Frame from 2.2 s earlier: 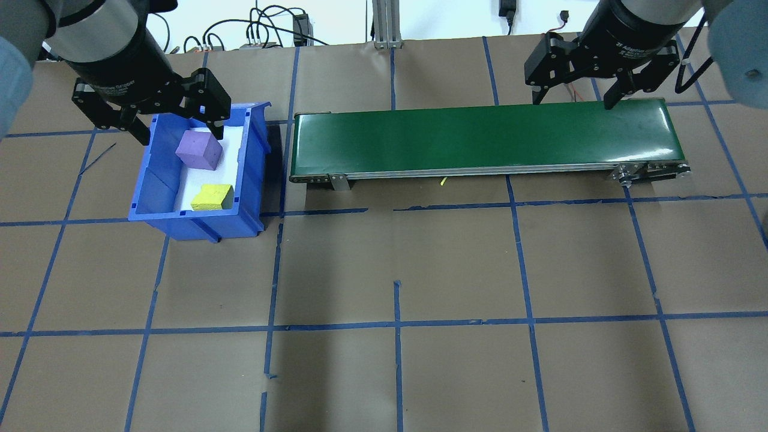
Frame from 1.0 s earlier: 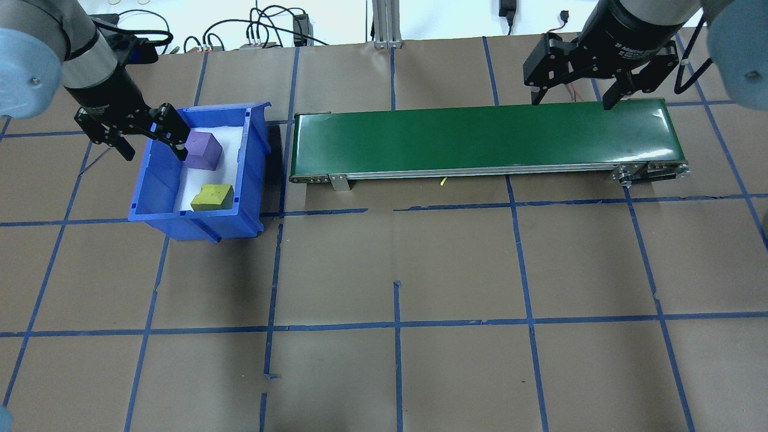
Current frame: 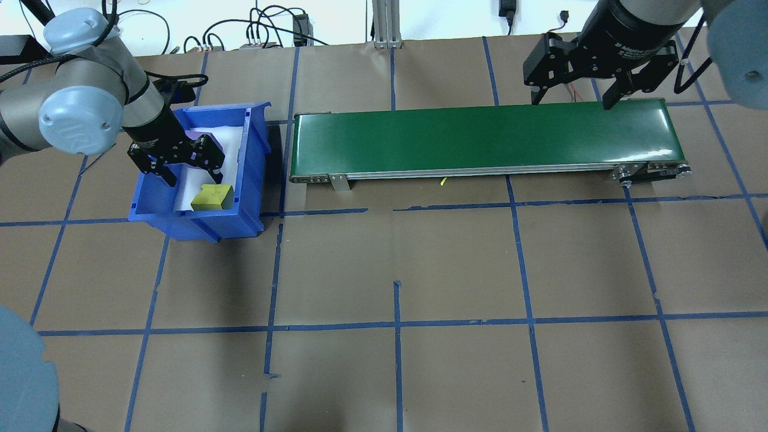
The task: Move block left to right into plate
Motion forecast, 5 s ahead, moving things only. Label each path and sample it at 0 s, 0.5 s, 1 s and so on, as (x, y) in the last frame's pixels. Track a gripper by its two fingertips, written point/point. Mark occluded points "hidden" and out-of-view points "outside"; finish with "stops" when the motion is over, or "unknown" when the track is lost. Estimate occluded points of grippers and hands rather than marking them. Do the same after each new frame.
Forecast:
yellow block: (212, 199) (210, 199) (206, 198) (198, 193) (191, 167) (227, 131) (295, 125) (318, 133) (328, 139) (338, 141) (354, 140)
robot's left gripper: (174, 182)/(217, 180) (182, 190)/(223, 187) (197, 201)/(223, 199) (199, 197)/(215, 196) (177, 159)/(194, 158) (217, 122)/(237, 122) (290, 121)/(308, 122) (308, 128)/(328, 129) (304, 133)/(346, 135) (304, 123)/(347, 126) (264, 101)/(310, 105)
robot's right gripper: (536, 98)/(602, 103) (536, 98)/(602, 103) (536, 98)/(602, 103) (536, 98)/(603, 103) (536, 98)/(603, 103) (536, 98)/(602, 103) (535, 98)/(602, 103) (537, 98)/(604, 103) (584, 87)/(652, 96) (619, 79)/(688, 91) (640, 72)/(709, 88)

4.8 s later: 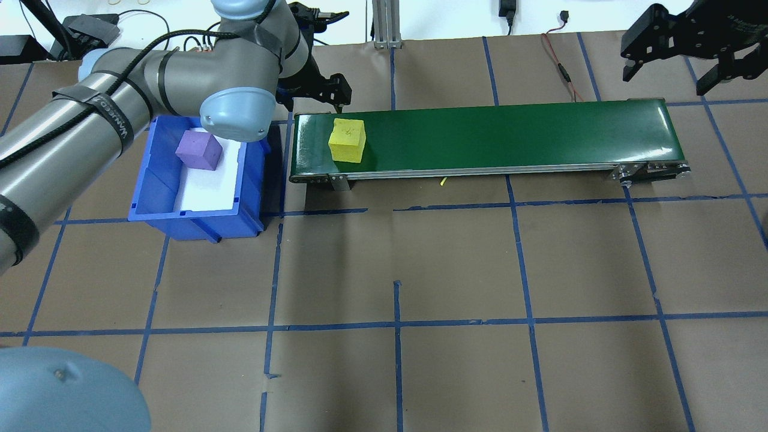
yellow block: (347, 140) (363, 139) (379, 139) (394, 138) (410, 138) (428, 137) (443, 137) (459, 136) (476, 135) (492, 134) (508, 134)
purple block: (198, 150) (198, 150) (198, 150) (198, 150) (198, 150) (198, 150) (198, 150) (200, 150) (198, 145) (204, 131) (243, 119)
robot's left gripper: (291, 107)/(337, 109) (221, 97)/(266, 105) (179, 99)/(219, 118) (168, 110)/(203, 132) (174, 119)/(208, 140) (178, 130)/(215, 144) (178, 133)/(216, 146) (189, 143)/(211, 149) (192, 143)/(207, 147) (185, 125)/(201, 129) (235, 112)/(253, 112)
robot's right gripper: (628, 75)/(698, 89) (653, 74)/(721, 92) (661, 84)/(727, 97) (645, 72)/(704, 85) (633, 59)/(680, 71) (633, 73)/(678, 91) (592, 73)/(637, 91) (556, 93)/(601, 106) (556, 78)/(597, 89) (579, 84)/(615, 93) (612, 108)/(645, 114)

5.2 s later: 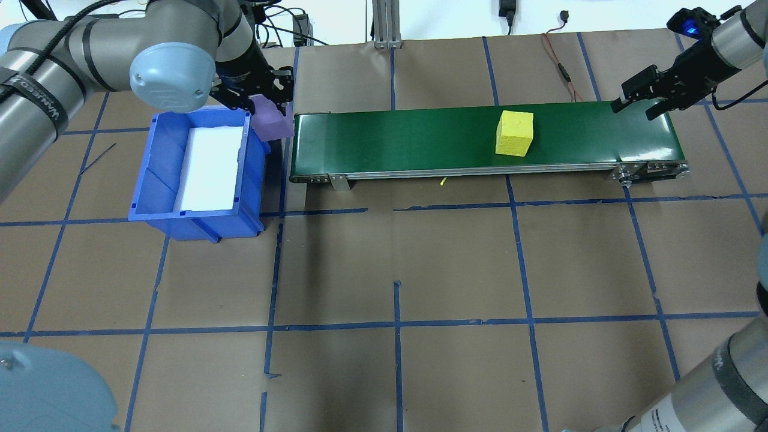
yellow block: (515, 133) (531, 132) (546, 131) (561, 131) (574, 132) (599, 129) (688, 142) hidden hidden hidden hidden
purple block: (271, 119) (308, 130) (318, 137) (321, 136) (321, 132) (326, 133) (341, 133) (356, 132) (371, 132) (387, 131) (402, 131)
robot's left gripper: (262, 116)/(279, 113) (301, 128)/(317, 125) (309, 136)/(325, 133) (309, 136)/(326, 133) (304, 129)/(336, 124) (298, 126)/(341, 120) (284, 113)/(331, 108) (205, 123)/(262, 118) (137, 160)/(206, 155) (145, 146)/(212, 146) (140, 147)/(207, 147)
robot's right gripper: (613, 109)/(646, 117) (590, 108)/(626, 121) (556, 112)/(595, 128) (548, 108)/(586, 124) (555, 129)/(577, 137) (580, 134)/(594, 136) (673, 133)/(688, 132) outside outside outside outside

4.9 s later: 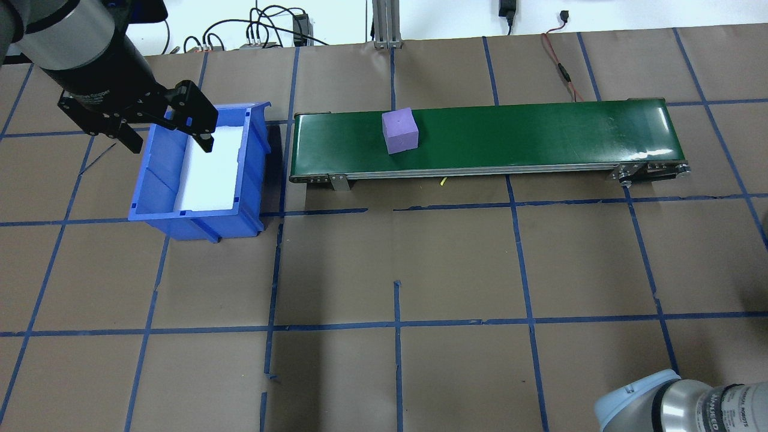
purple block: (400, 131) (416, 130) (431, 129) (448, 128) (465, 128) (481, 127) (497, 127) (514, 126) (529, 126) (544, 126) (558, 126)
robot's right gripper: outside outside outside outside outside outside (764, 21)/outside (615, 41)/(662, 32) (534, 85)/(573, 85) (521, 121)/(556, 121) (529, 127)/(564, 124)

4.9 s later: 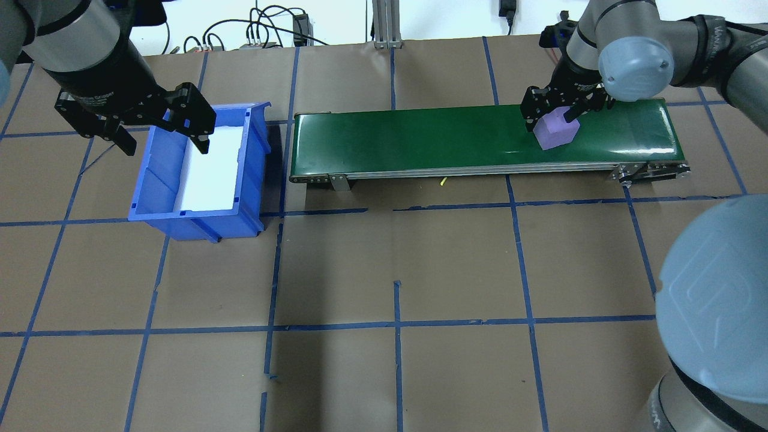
purple block: (556, 127) (578, 122) (616, 119) (633, 122) (693, 128) (766, 138) hidden hidden hidden hidden hidden
robot's right gripper: (528, 127)/(563, 124) (545, 118)/(584, 114) (588, 119)/(630, 115) (614, 128)/(636, 126) (679, 124)/(700, 121) outside outside outside outside outside outside

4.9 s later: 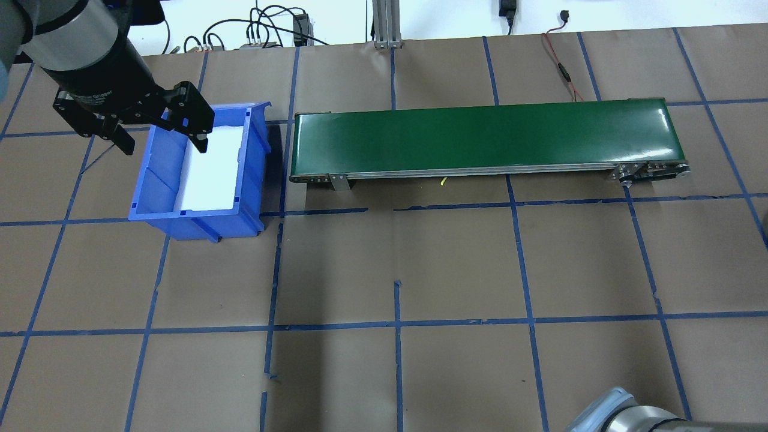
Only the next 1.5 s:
robot's right gripper: outside outside (639, 37)/(696, 38) (548, 52)/(613, 61)

